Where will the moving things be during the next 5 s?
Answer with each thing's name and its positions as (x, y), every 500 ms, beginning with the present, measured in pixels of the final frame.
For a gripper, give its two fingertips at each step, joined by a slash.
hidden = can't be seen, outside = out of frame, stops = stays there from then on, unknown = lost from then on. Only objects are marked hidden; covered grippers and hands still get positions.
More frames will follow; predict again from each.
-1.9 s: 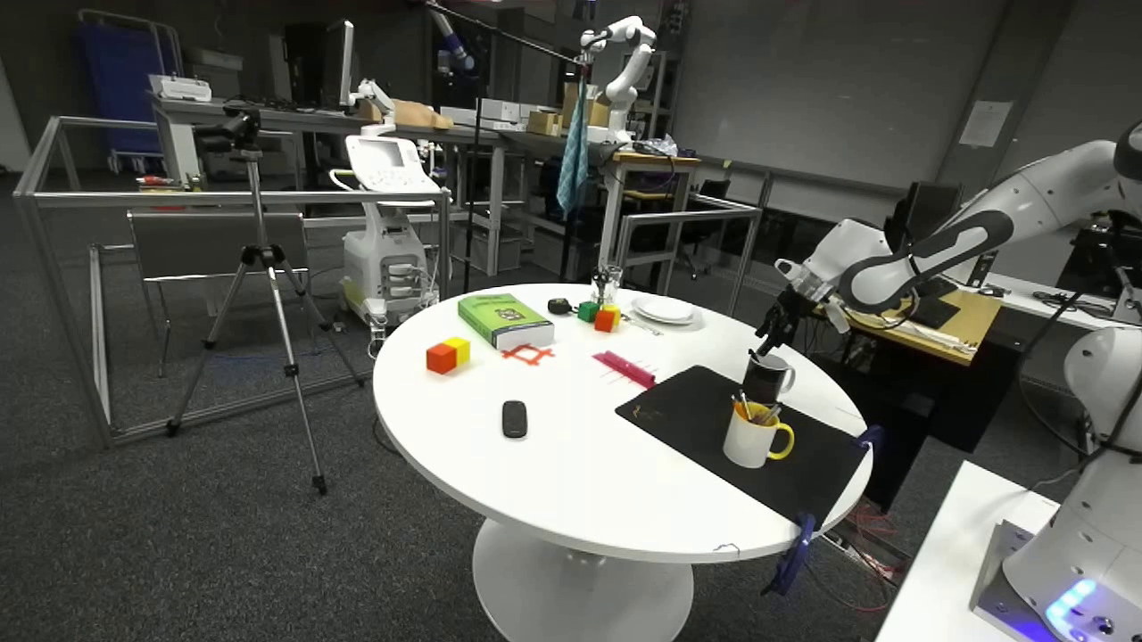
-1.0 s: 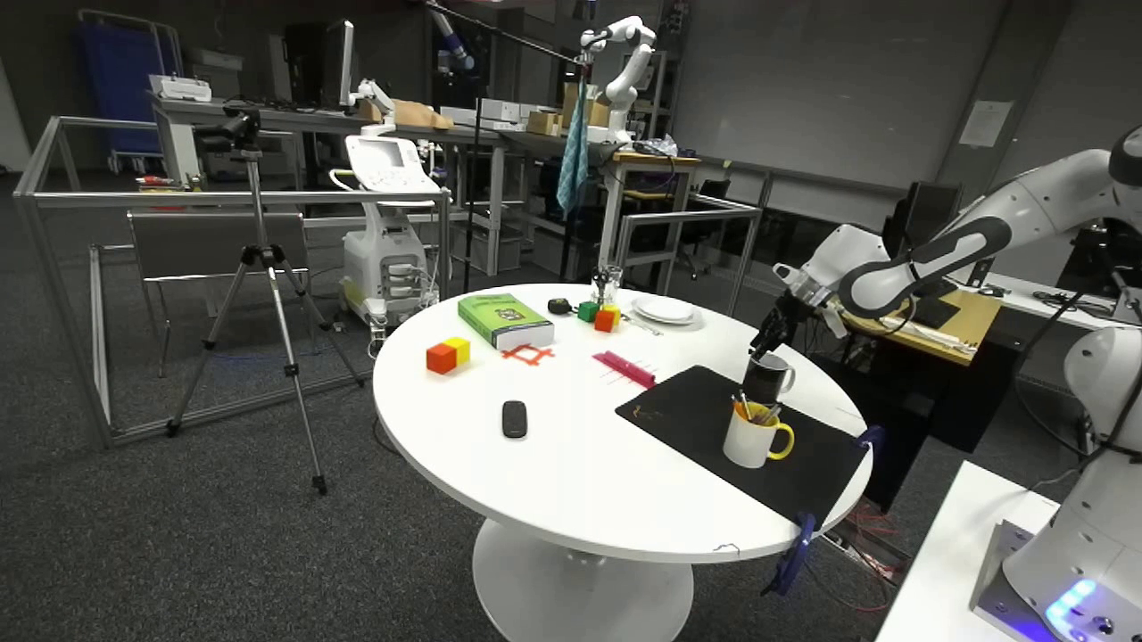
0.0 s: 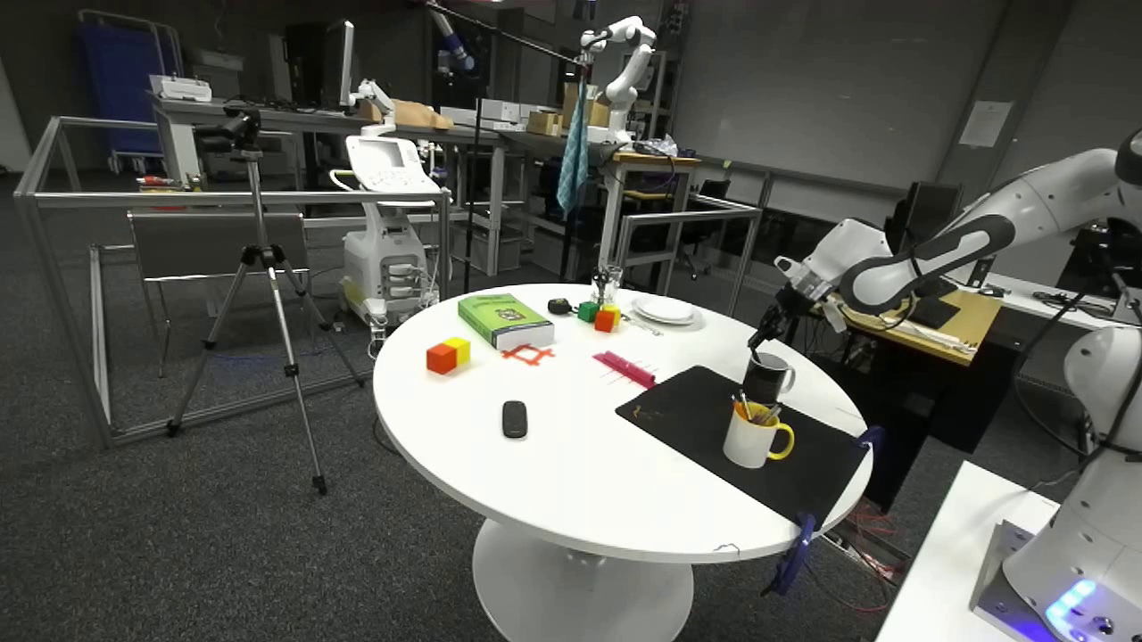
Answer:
dark blue pen: (760, 367) (762, 349) (758, 332) (754, 315) (751, 325) (749, 342) (767, 358) (767, 368) (757, 379) (747, 392) (741, 408)
gripper: (750, 345)/(750, 347) (755, 323)/(755, 325) (761, 302)/(761, 304) (757, 287)/(758, 289) (749, 290)/(750, 293) (753, 312)/(755, 315) (767, 329)/(770, 330) (768, 338)/(771, 340) (754, 350)/(757, 352) (740, 365)/(744, 367) (730, 385)/(736, 387)

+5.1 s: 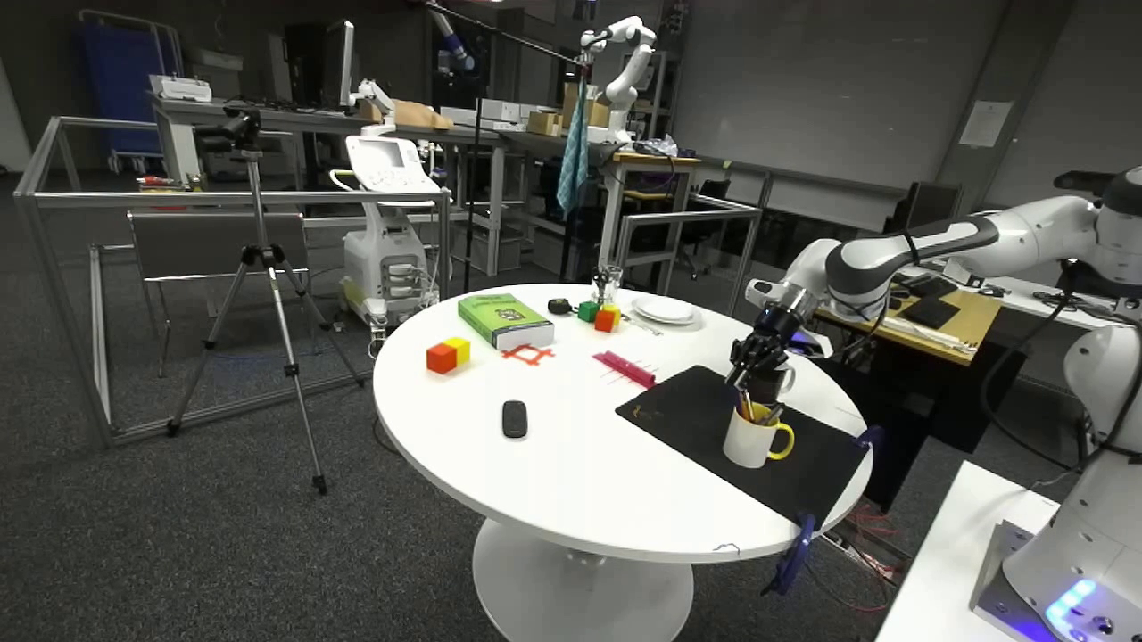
gripper: (728, 387)/(736, 390) (720, 379)/(745, 388) (728, 379)/(763, 391) (738, 387)/(780, 399) (739, 388)/(784, 401) (741, 386)/(785, 399) (741, 387)/(786, 401) (735, 391)/(782, 405) (731, 404)/(779, 416) (731, 415)/(775, 425) (743, 424)/(760, 428)

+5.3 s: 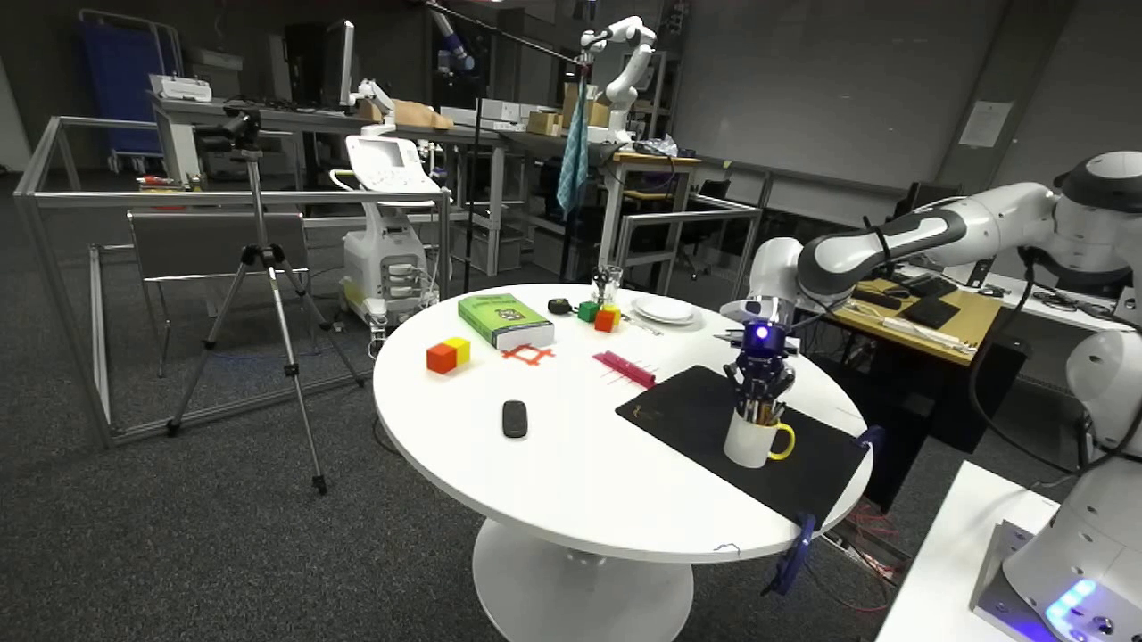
thin dark pencil: (751, 424) (750, 414) (758, 383) (768, 346) (769, 317) (756, 299) (752, 294) (770, 317) (771, 341) (763, 352) (754, 361)
gripper: (747, 423)/(752, 424) (744, 410)/(749, 411) (745, 377)/(750, 378) (766, 331)/(770, 332) (767, 291)/(771, 292) (751, 271)/(752, 273) (750, 267)/(750, 268) (764, 291)/(764, 291) (764, 315)/(763, 316) (743, 332)/(742, 333) (739, 345)/(737, 347)

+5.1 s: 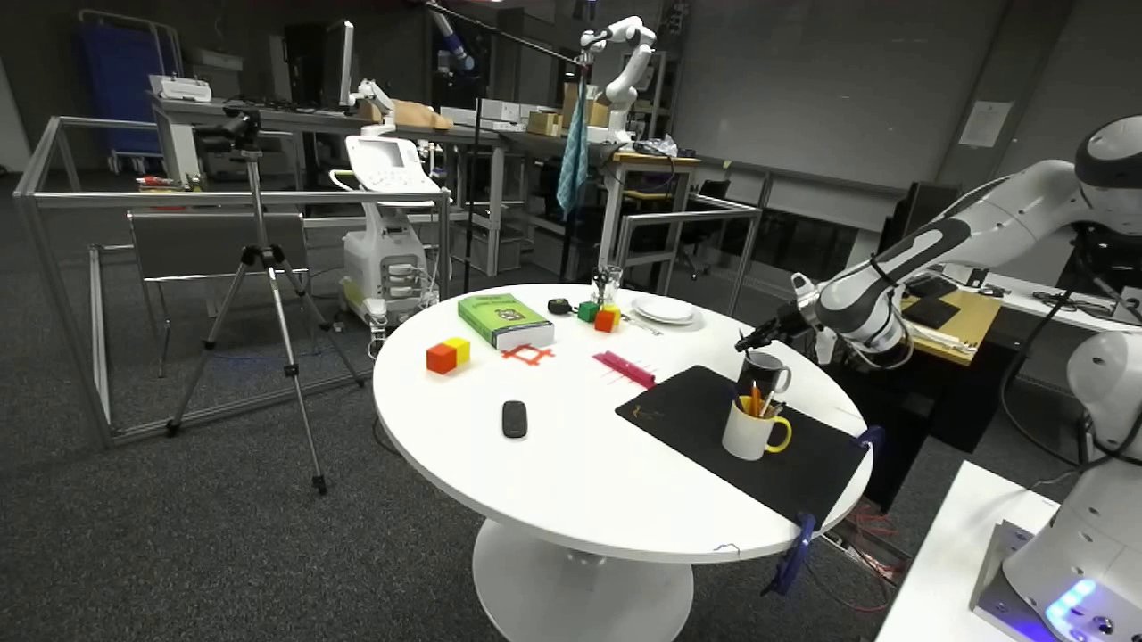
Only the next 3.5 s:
gripper: (739, 346)/(737, 349) (741, 341)/(734, 353) (751, 329)/(743, 346) (765, 322)/(759, 339) (778, 316)/(777, 334) (788, 312)/(794, 329) (791, 322)/(799, 337) (791, 323)/(799, 338)

